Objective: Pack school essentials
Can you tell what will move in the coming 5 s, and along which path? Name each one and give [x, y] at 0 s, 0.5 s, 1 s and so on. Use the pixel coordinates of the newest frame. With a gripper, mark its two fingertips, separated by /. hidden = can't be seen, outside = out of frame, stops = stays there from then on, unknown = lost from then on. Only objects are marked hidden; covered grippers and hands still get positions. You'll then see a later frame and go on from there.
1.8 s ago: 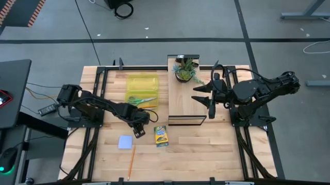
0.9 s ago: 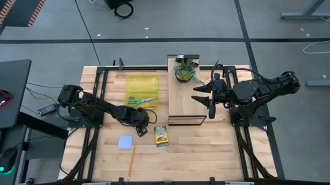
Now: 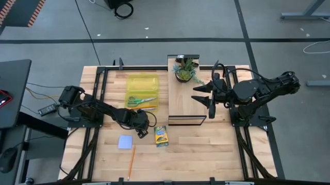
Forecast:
robot's left gripper: [141, 125]/[142, 127] [141, 124]/[142, 126] [143, 110]/[145, 113] [140, 99]/[141, 101] [136, 101]/[137, 103] [135, 103]/[136, 105] [134, 103]/[134, 106] [135, 105]/[137, 110] [130, 130]/[132, 134] [129, 148]/[132, 150] [130, 151]/[134, 152]

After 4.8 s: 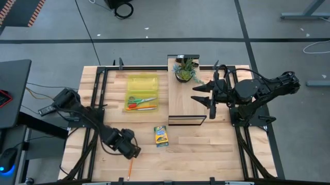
orange pencil: [131, 163] [131, 163] [131, 163] [130, 162] [131, 155] [132, 152] [132, 152] [133, 149] [140, 141] [144, 137] [142, 135]
robot's left gripper: [128, 149]/[132, 151] [132, 152]/[135, 153] [131, 152]/[134, 153] [135, 151]/[135, 151] [140, 143]/[140, 143] [137, 142]/[139, 143] [135, 141]/[139, 143] [138, 139]/[139, 139] [147, 133]/[148, 134] [152, 129]/[152, 129] [150, 128]/[150, 128]

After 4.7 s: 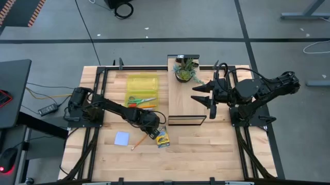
orange pencil: [144, 138] [141, 134] [141, 135] [141, 135] [141, 135] [141, 135] [144, 137] [148, 139] [150, 141] hidden hidden
robot's left gripper: [152, 130]/[152, 130] [150, 127]/[151, 127] [143, 122]/[144, 123] [136, 137]/[138, 141] [133, 146]/[134, 149] [131, 150]/[132, 152] [135, 139]/[138, 142] [139, 131]/[142, 134] [145, 136]/[148, 138] [149, 133]/[153, 137] [149, 137]/[151, 140]
robot's right gripper: [191, 97]/[192, 89] [191, 97]/[192, 89] [191, 97]/[192, 89] [187, 107]/[188, 99] [171, 126]/[170, 119] [160, 127]/[159, 121] [157, 125]/[157, 120] [162, 134]/[161, 129] [164, 134]/[164, 129] stops

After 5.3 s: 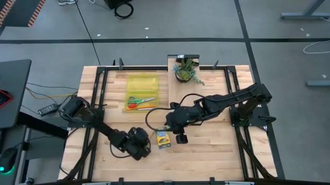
orange pencil: [145, 145] hidden hidden hidden hidden [141, 109] stops
robot's left gripper: [145, 142]/[146, 144] [140, 153]/[141, 154] [141, 158]/[141, 160] [142, 158]/[142, 159] [143, 136]/[143, 137] [145, 105]/[145, 106] [145, 104]/[145, 104] [145, 105]/[145, 106] [145, 106]/[145, 107] [145, 106]/[145, 109] [148, 107]/[148, 111]
robot's right gripper: [166, 131]/[165, 126] [167, 136]/[166, 130] [166, 150]/[165, 144] [167, 151]/[167, 145] [166, 150]/[166, 145] [166, 144]/[166, 138] [167, 142]/[167, 136] stops

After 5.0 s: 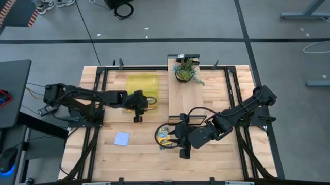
yellow crayon box: [164, 139] [164, 139] [164, 139] [164, 139] [164, 139] [164, 140] [163, 144] [161, 147] [160, 151] stops
robot's left gripper: [148, 107]/[148, 111] [148, 123]/[147, 127] [153, 126]/[153, 132] [155, 128]/[154, 132] [157, 133]/[155, 137] [156, 130]/[155, 134] [157, 129]/[155, 135] [151, 142]/[148, 146] [146, 149]/[144, 152] [145, 148]/[143, 152] [151, 140]/[144, 153]
robot's right gripper: [168, 141]/[168, 135] [174, 152]/[175, 146] [174, 157]/[175, 152] [172, 154]/[174, 149] [172, 150]/[177, 141] [169, 154]/[174, 143] [168, 150]/[173, 139] [167, 157]/[167, 145] [167, 159]/[166, 147] [167, 156]/[165, 145] [170, 159]/[170, 147]

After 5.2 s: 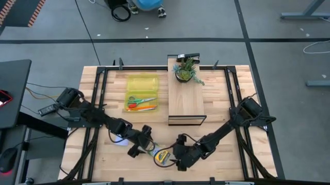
yellow crayon box: [160, 154] [160, 154] [160, 154] [160, 154] [160, 154] [160, 153] [160, 151] [159, 144] [158, 137] [154, 127] [150, 118]
robot's left gripper: [152, 141]/[146, 153] [156, 141]/[148, 153] [156, 142]/[148, 154] [156, 143]/[148, 155] [156, 144]/[149, 156] [156, 144]/[151, 155] [155, 145]/[151, 156] [159, 145]/[155, 157] [160, 136]/[157, 148] [147, 119]/[145, 132] [141, 107]/[142, 118]
robot's right gripper: [170, 160]/[171, 147] [168, 158]/[170, 145] [168, 157]/[170, 144] [167, 158]/[169, 145] [168, 157]/[171, 144] [166, 159]/[169, 146] [163, 157]/[168, 145] [170, 147]/[175, 133] [180, 134]/[186, 121] [187, 124]/[193, 110] [191, 118]/[198, 103]

